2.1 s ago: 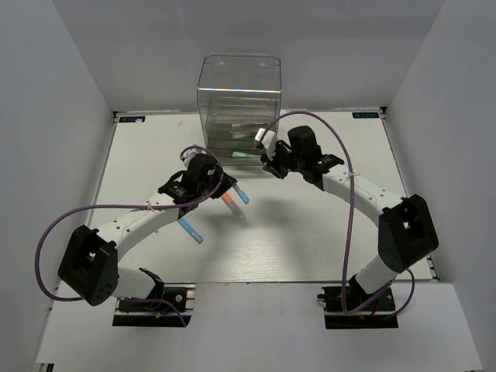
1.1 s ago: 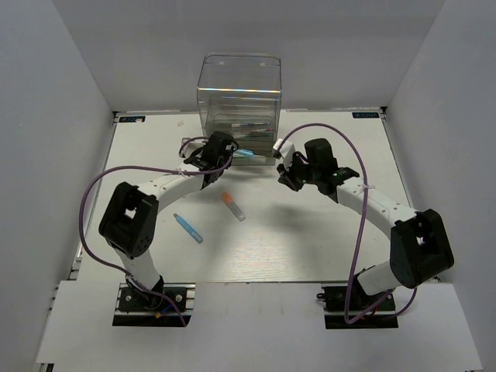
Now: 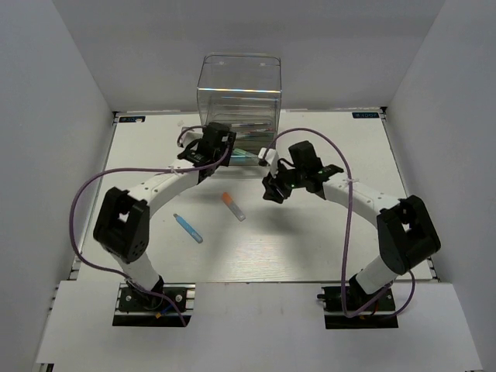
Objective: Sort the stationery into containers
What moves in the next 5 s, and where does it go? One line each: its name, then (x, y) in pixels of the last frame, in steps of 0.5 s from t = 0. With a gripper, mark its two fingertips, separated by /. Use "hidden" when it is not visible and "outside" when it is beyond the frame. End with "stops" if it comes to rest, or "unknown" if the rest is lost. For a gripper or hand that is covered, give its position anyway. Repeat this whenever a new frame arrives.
light blue highlighter: (242, 157) (242, 157) (242, 157) (242, 157) (242, 157) (242, 157) (242, 157) hidden hidden hidden (246, 133)
orange-capped highlighter: (233, 206) (233, 206) hidden (243, 197) (243, 159) hidden hidden hidden hidden hidden hidden
green highlighter: (250, 155) (250, 155) (250, 155) (250, 155) hidden hidden hidden hidden hidden hidden (250, 133)
clear middle drawer: (241, 160) (241, 160) (241, 160) (241, 160) (241, 160) (241, 160) (241, 160) (241, 158) (241, 137) (243, 133) (243, 133)
robot's left gripper: (229, 151)/(234, 134) (188, 194)/(199, 174) (179, 227)/(193, 208) (179, 242)/(193, 222) (179, 247)/(192, 227) (179, 247)/(193, 227) (179, 247)/(193, 227) (181, 241)/(195, 222) (197, 217)/(211, 202) (222, 187)/(228, 181) (239, 163)/(242, 155)
robot's right gripper: (263, 198)/(267, 187) (237, 212)/(245, 197) (231, 210)/(237, 199) (244, 206)/(246, 200) (241, 157)/(243, 151) (242, 153)/(246, 139) (239, 153)/(239, 153) (241, 168)/(241, 168) (248, 148)/(248, 148) (253, 146)/(253, 146) (273, 184)/(276, 179)

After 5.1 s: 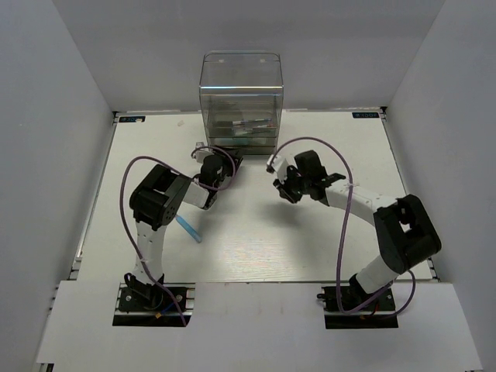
clear bottom drawer: (243, 140) (243, 140) (242, 143) (242, 146) (242, 149) (242, 152) stops
robot's left gripper: (241, 157)/(244, 149) (245, 148)/(246, 144) (245, 147)/(245, 146) (244, 155)/(245, 154) (244, 162)/(245, 160) (237, 177)/(247, 161) (213, 204)/(226, 185) (198, 215)/(199, 214) (190, 228)/(197, 218) (189, 236)/(197, 226) (194, 232)/(197, 228)
robot's right gripper: (280, 195)/(283, 191) (291, 196)/(294, 193) (291, 195)/(294, 191) (288, 192)/(292, 187) (284, 192)/(292, 181) (282, 191)/(291, 180) (281, 191)/(290, 180) stops

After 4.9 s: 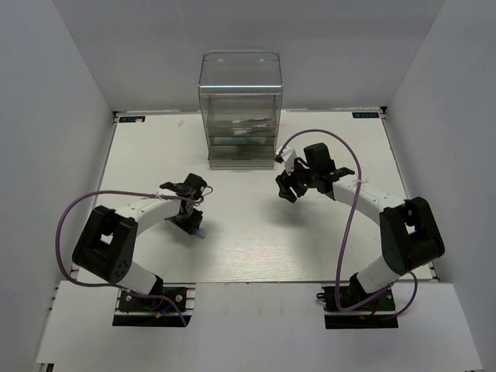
blue pointed highlighter: (191, 227) (211, 206) (230, 169) (242, 150) (245, 151) stops
robot's left gripper: (193, 232)/(196, 229) (214, 210)/(217, 207) (235, 168)/(237, 164) (244, 153)/(245, 149) (246, 154)/(247, 140) (243, 164)/(246, 143) (229, 188)/(241, 171) (199, 197)/(215, 192) (212, 200)/(220, 196) (237, 167)/(238, 165) (242, 157)/(242, 157)
robot's right gripper: (279, 195)/(288, 182) (279, 195)/(288, 182) (280, 196)/(288, 183) (282, 200)/(291, 188) (282, 200)/(291, 188) (282, 200)/(292, 187) (286, 192)/(303, 178) (290, 186)/(307, 173) (285, 197)/(300, 180) (288, 194)/(304, 177) (290, 194)/(306, 178)

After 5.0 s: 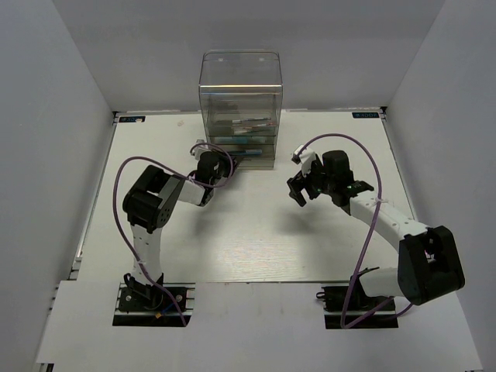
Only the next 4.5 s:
blue pointed highlighter: (246, 152) (246, 152) (246, 152) (246, 151) (246, 145) (246, 142) stops
clear bottom drawer: (242, 153) (242, 153) (242, 153) (242, 153) (242, 146) (242, 142) stops
robot's left gripper: (242, 156)/(242, 156) (244, 159)/(244, 159) (247, 160)/(247, 160) (246, 169)/(247, 166) (240, 165)/(245, 157) (239, 157)/(244, 149) (242, 150)/(242, 150) (242, 149)/(242, 149) (244, 148)/(244, 148) (245, 172)/(249, 165)

